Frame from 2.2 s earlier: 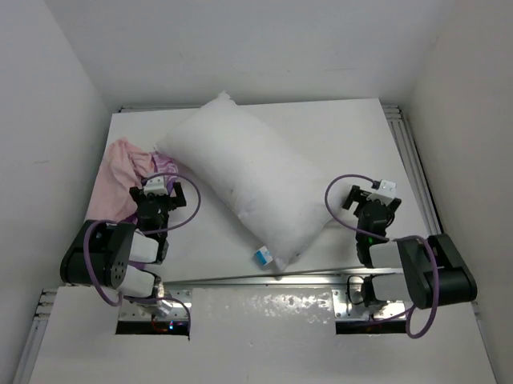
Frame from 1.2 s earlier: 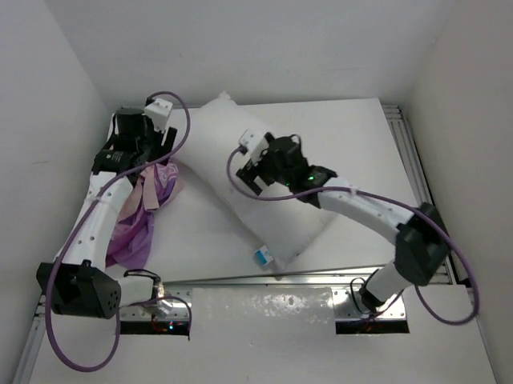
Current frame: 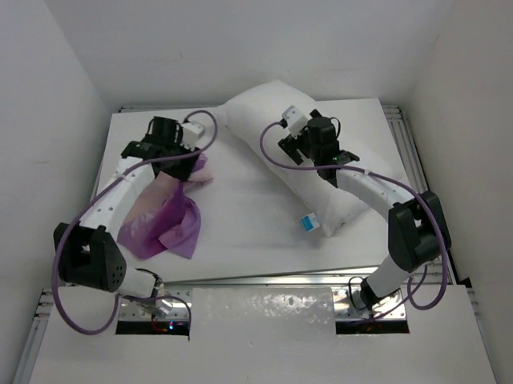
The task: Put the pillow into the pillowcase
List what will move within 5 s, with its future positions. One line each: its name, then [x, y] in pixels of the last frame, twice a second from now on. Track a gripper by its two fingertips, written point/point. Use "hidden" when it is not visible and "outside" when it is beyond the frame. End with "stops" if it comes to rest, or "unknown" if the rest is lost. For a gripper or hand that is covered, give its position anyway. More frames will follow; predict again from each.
pink and purple pillowcase: [163, 205] [165, 200] [165, 200] [121, 191] [94, 178] [122, 172] [138, 172] [165, 155] [175, 176] [176, 179] [171, 178]
robot's left gripper: [175, 168]/[188, 175] [153, 192]/[171, 202] [163, 215]/[168, 218] [74, 169]/[76, 169] [57, 144]/[59, 144] [83, 99]/[85, 100] [100, 97]/[103, 98] [47, 75]/[50, 75] [79, 124]/[86, 123] [122, 143]/[146, 149] [143, 206]/[164, 219]
robot's right gripper: [295, 147]/[317, 127] [232, 159]/[247, 138] [201, 190]/[215, 178] [223, 179]/[224, 179] [194, 168]/[211, 150] [159, 200]/[173, 181] [179, 188]/[180, 188] [225, 156]/[226, 155] [193, 113]/[207, 103] [227, 168]/[247, 155] [220, 215]/[232, 193]

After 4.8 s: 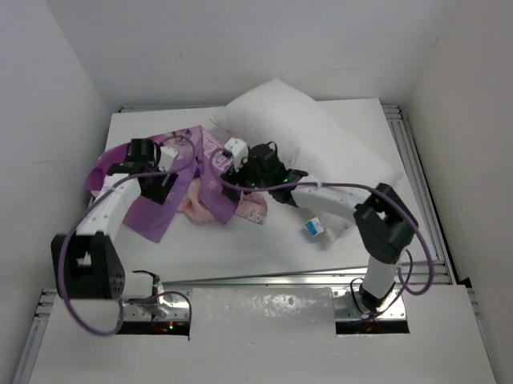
pink and purple pillowcase: [173, 179] [168, 176] [171, 174] [170, 196] [179, 203] [183, 206] [183, 206] [186, 199] [191, 190] stops
robot's left gripper: [139, 187]/[161, 198] [146, 221]/[154, 227] [134, 201]/[135, 202] [43, 105]/[46, 105] [102, 89]/[117, 95] [120, 100]/[149, 108] [111, 214]/[135, 217] [111, 201]/[131, 205] [140, 141]/[165, 150] [217, 181]/[229, 194] [213, 188]/[218, 193]
robot's right gripper: [222, 191]/[238, 173] [216, 214]/[227, 195] [233, 205]/[233, 204] [223, 191]/[223, 190] [198, 125]/[211, 116] [240, 147]/[264, 139] [243, 218]/[255, 206] [238, 247]/[240, 242] [221, 225]/[230, 206] [274, 170]/[300, 158] [278, 173]/[304, 162]

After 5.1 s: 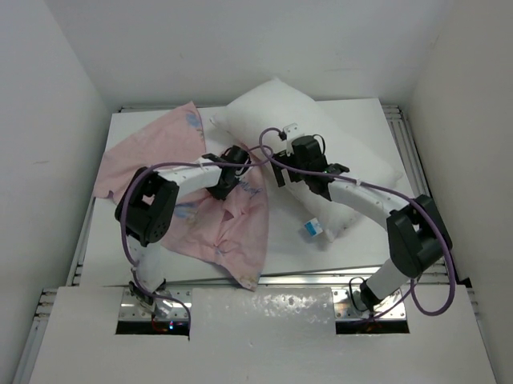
white pillow: [308, 154] [309, 153] [323, 163] [326, 193] [308, 208] [306, 208] [301, 218] [300, 236] [307, 242] [301, 232] [301, 216]
pink and purple pillowcase: [191, 190] [191, 190] [191, 186] [189, 184] [188, 184] [188, 184] [185, 184] [175, 184] [176, 185] [175, 179] [170, 164]
robot's left gripper: [214, 194]/[215, 196] [204, 190]/[205, 191] [206, 159]/[207, 160] [200, 147]/[201, 148] [201, 148]/[202, 149] [201, 148]/[203, 149] [204, 150]/[205, 151] [199, 147]/[200, 147] [200, 144]/[201, 144] [194, 161]/[195, 162] [191, 157]/[192, 158]
robot's right gripper: [278, 174]/[303, 162] [299, 164]/[300, 164] [326, 174]/[328, 174] [330, 201]/[331, 200] [302, 194]/[323, 169] [253, 168]/[270, 153] [254, 188]/[254, 187] [249, 219]/[248, 218] [256, 235]/[256, 234] [247, 197]/[248, 196] [256, 169]/[257, 168]

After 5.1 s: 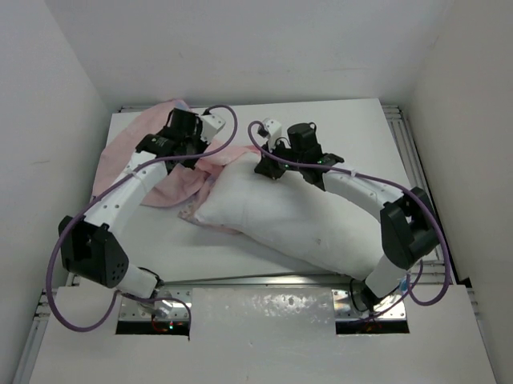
white pillow: [301, 214] [301, 211] [302, 213] [307, 212] [314, 205] [315, 202] [314, 202] [313, 203] [314, 204] [315, 203] [318, 199]
pink and purple pillowcase: [170, 162] [170, 162] [172, 162] [175, 161] [176, 159] [177, 159] [179, 162] stops
robot's left gripper: [190, 156]/[193, 158] [175, 143]/[202, 155] [182, 195]/[184, 196] [187, 207]/[200, 213] [189, 211]/[190, 211] [180, 218]/[181, 219] [179, 202]/[188, 214] [200, 165]/[211, 173] [206, 161]/[211, 164] [204, 153]/[205, 154] [210, 143]/[211, 144]
robot's right gripper: [256, 168]/[257, 168] [254, 168]/[271, 148] [237, 204]/[245, 177] [231, 220]/[237, 190] [248, 178]/[248, 177] [255, 164]/[256, 163] [245, 169]/[247, 168] [249, 176]/[250, 175] [250, 177]/[251, 176] [250, 176]/[251, 175] [254, 156]/[255, 155]

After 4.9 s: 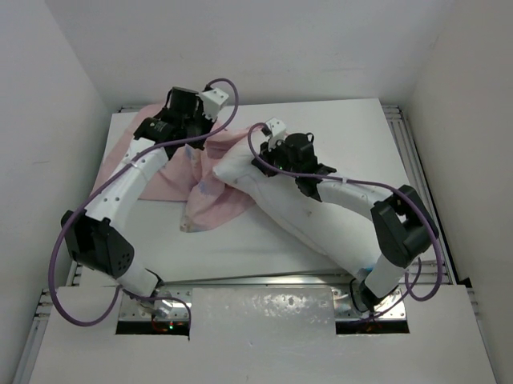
white pillow: [317, 200] [321, 198] [326, 197] [320, 198] [314, 200] [309, 202] [308, 202] [303, 206] [304, 205] [307, 203] [311, 200]
robot's left gripper: [203, 136]/[205, 137] [231, 156]/[232, 157] [244, 155]/[245, 155] [259, 161]/[260, 162] [239, 144]/[254, 155] [244, 130]/[257, 137] [257, 140]/[258, 140] [258, 140]/[259, 141] [267, 140]/[268, 141] [280, 149]/[280, 150] [270, 138]/[286, 155]
robot's right gripper: [254, 160]/[255, 159] [252, 145]/[253, 144] [262, 138]/[264, 138] [253, 147]/[254, 147] [242, 191]/[253, 179] [271, 157]/[294, 142] [275, 147]/[291, 142] [277, 160]/[277, 160] [266, 160]/[267, 160] [276, 138]/[276, 138] [280, 129]/[298, 131]

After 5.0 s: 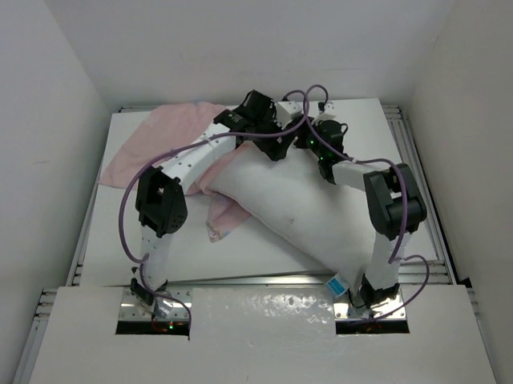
white pillow: [311, 200] [311, 200] [311, 200] [311, 200] [312, 200] [313, 178] [310, 175] [302, 177] stops
pink and purple pillowcase: [188, 158] [191, 158] [191, 158] [191, 158] [192, 158] [187, 161] [192, 172] [180, 167] [175, 164] stops
robot's left gripper: [271, 141]/[285, 156] [212, 108]/[239, 128] [187, 191]/[201, 200] [200, 187]/[207, 191] [209, 185]/[210, 185] [229, 176]/[230, 177] [240, 173]/[241, 175] [226, 175]/[234, 185] [205, 183]/[207, 185] [196, 186]/[203, 190] [192, 190]/[208, 194]
robot's right gripper: [279, 128]/[295, 131] [292, 128]/[315, 121] [260, 198]/[276, 172] [269, 196]/[289, 173] [274, 183]/[275, 182] [273, 154]/[275, 153] [270, 149]/[271, 148] [257, 162]/[258, 162] stops

